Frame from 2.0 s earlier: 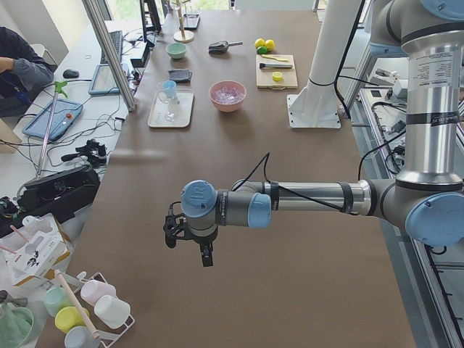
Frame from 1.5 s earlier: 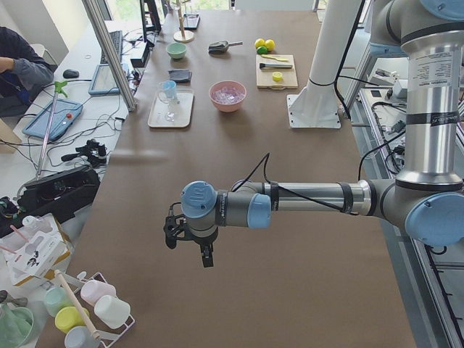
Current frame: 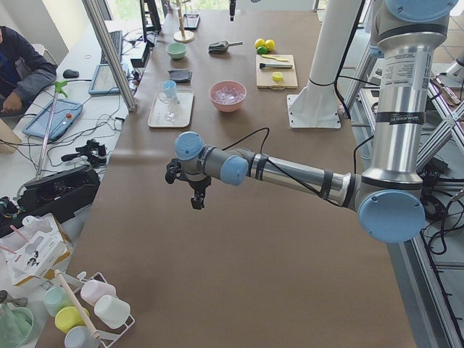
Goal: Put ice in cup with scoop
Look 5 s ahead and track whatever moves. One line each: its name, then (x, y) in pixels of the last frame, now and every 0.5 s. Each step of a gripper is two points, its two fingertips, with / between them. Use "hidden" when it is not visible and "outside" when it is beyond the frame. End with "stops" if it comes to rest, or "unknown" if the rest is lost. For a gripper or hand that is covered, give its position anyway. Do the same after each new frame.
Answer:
metal ice scoop: (222, 47) (222, 47) (222, 47) (222, 47) (222, 46) (222, 45) (223, 44) (221, 41) (219, 40) (217, 39) (215, 37)
robot's left gripper: (202, 209)/(208, 188) (201, 174)/(212, 157) (209, 160)/(221, 145) (209, 161)/(220, 146) (204, 172)/(214, 156) (195, 186)/(203, 167) (195, 185)/(203, 166) (195, 182)/(204, 164) (197, 179)/(206, 161) (196, 176)/(205, 158) (201, 166)/(211, 149)
robot's right gripper: (231, 24)/(232, 18) (234, 32)/(236, 27) (235, 41)/(236, 35) (233, 48)/(234, 42) (233, 51)/(233, 45) (235, 51)/(235, 48) (236, 48)/(236, 47) (236, 44)/(236, 43) (233, 43)/(233, 42) (232, 42)/(231, 41) (230, 42)/(229, 40)

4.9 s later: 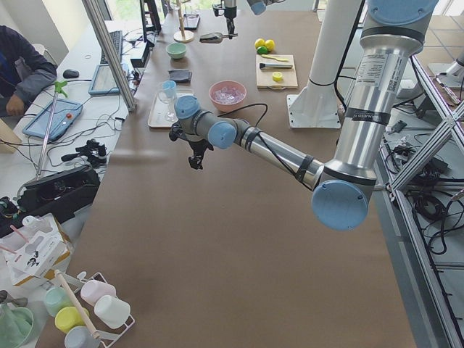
metal ice scoop: (215, 38) (216, 35) (218, 32) (224, 33) (231, 35) (236, 36) (236, 40) (236, 43) (236, 50) (235, 59) (232, 64)
robot's left gripper: (200, 169)/(210, 152) (205, 153)/(217, 139) (208, 140)/(222, 127) (205, 125)/(221, 115) (199, 121)/(217, 115) (205, 121)/(222, 119) (208, 120)/(224, 120) (213, 118)/(229, 118) (216, 117)/(231, 117) stops
robot's right gripper: (230, 42)/(230, 40) (230, 41)/(230, 39) (233, 35)/(231, 34) (235, 30)/(233, 29) (241, 27)/(238, 26) (244, 26)/(240, 25) (246, 30)/(242, 29) (243, 28)/(239, 28) (237, 32)/(234, 32) (237, 42)/(233, 42) (234, 47)/(231, 46)

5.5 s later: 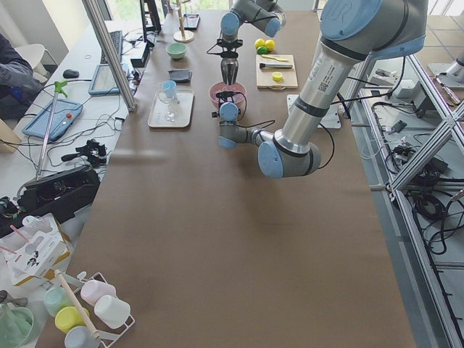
metal ice scoop: (229, 70) (227, 75) (225, 79) (226, 79) (227, 75) (229, 71) (228, 72) (225, 75) (224, 76) stops
robot's right gripper: (231, 50)/(228, 50) (229, 54)/(226, 54) (228, 58)/(225, 58) (228, 60)/(225, 60) (231, 52)/(228, 53) (231, 49)/(227, 50) (227, 49)/(224, 50) (225, 51)/(222, 51) (225, 54)/(222, 54) (227, 56)/(223, 56) (227, 61)/(224, 61)

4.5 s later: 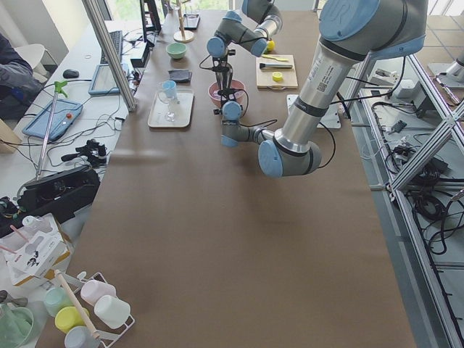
metal ice scoop: (223, 78) (224, 79) (225, 80) (224, 80) (224, 80) (223, 80) (223, 80) (222, 75) (221, 65) (216, 59) (206, 56)
robot's right gripper: (227, 56)/(223, 56) (227, 62)/(224, 61) (230, 65)/(227, 64) (231, 66)/(228, 65) (230, 71)/(227, 70) (230, 74)/(226, 73) (229, 75)/(226, 74) (235, 68)/(232, 67) (235, 64)/(233, 62) (231, 62)/(228, 61) (225, 68)/(222, 66)

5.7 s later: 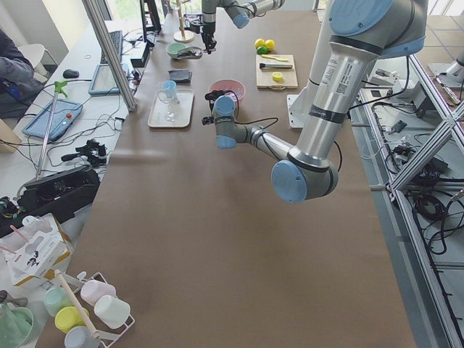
metal ice scoop: (191, 53) (188, 54) (184, 56) (181, 57) (185, 60) (189, 62) (190, 64) (189, 64) (190, 50) (197, 35) (210, 21)
robot's left gripper: (207, 123)/(224, 119) (197, 129)/(214, 122) (185, 149)/(200, 138) (180, 189)/(191, 171) (195, 224)/(200, 201) (202, 232)/(206, 208) stops
robot's right gripper: (209, 56)/(207, 55) (205, 55)/(204, 54) (198, 57)/(197, 56) (200, 58)/(200, 56) (208, 59)/(207, 57) (209, 57)/(209, 55) (207, 57)/(206, 55) (206, 57)/(205, 55) (204, 48)/(203, 46) (218, 32)/(217, 30) (226, 23)/(226, 22)

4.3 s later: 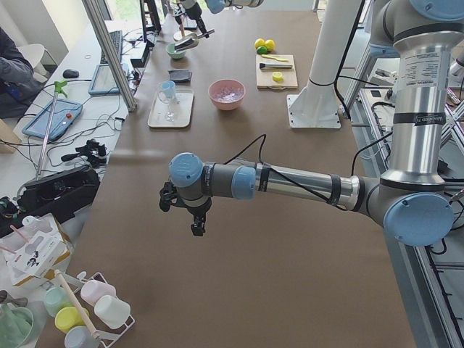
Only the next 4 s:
metal ice scoop: (190, 41) (204, 28) (213, 23) (218, 32) (219, 38) (219, 40) stops
robot's right gripper: (208, 40)/(208, 38) (224, 25)/(223, 23) (231, 28)/(230, 26) (233, 37)/(233, 36) (233, 43)/(233, 42) (232, 45)/(232, 43) (230, 42)/(229, 36) (224, 22)/(222, 15) (232, 12)/(231, 6)

